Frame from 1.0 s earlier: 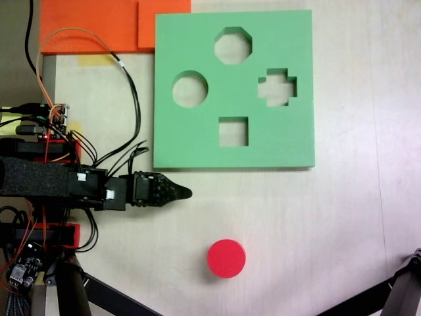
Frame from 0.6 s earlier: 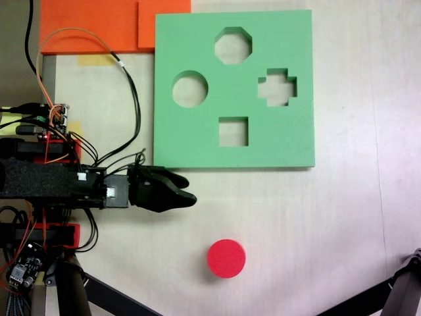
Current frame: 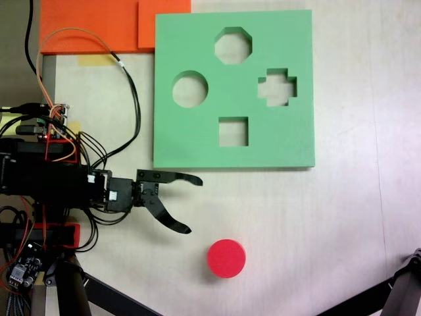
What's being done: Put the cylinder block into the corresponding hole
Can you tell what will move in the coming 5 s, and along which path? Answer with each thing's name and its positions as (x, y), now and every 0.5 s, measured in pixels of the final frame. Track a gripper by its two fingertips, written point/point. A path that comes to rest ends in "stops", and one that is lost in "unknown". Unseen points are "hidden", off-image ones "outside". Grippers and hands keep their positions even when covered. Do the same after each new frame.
red cylinder block: (226, 258) (226, 258) (230, 257) (225, 232) (216, 189) (203, 122) (191, 74) (186, 80) (189, 84) stops
black robot gripper: (201, 184)/(190, 231) (222, 219)/(200, 262) (247, 239)/(222, 282) (242, 214)/(223, 260) (229, 172)/(223, 216) (206, 102)/(220, 142) (186, 54)/(214, 89) (181, 59)/(210, 95) (184, 65)/(212, 101) (185, 78)/(213, 113) (195, 140)/(209, 156)

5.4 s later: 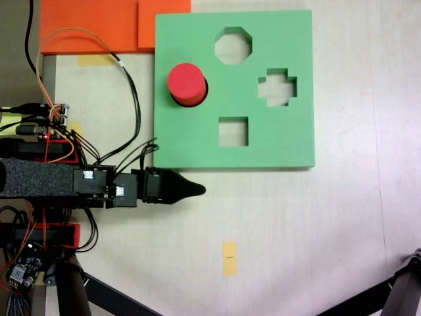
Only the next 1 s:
black robot gripper: (203, 190)/(205, 190) (192, 196)/(194, 196) (190, 197)/(191, 197)

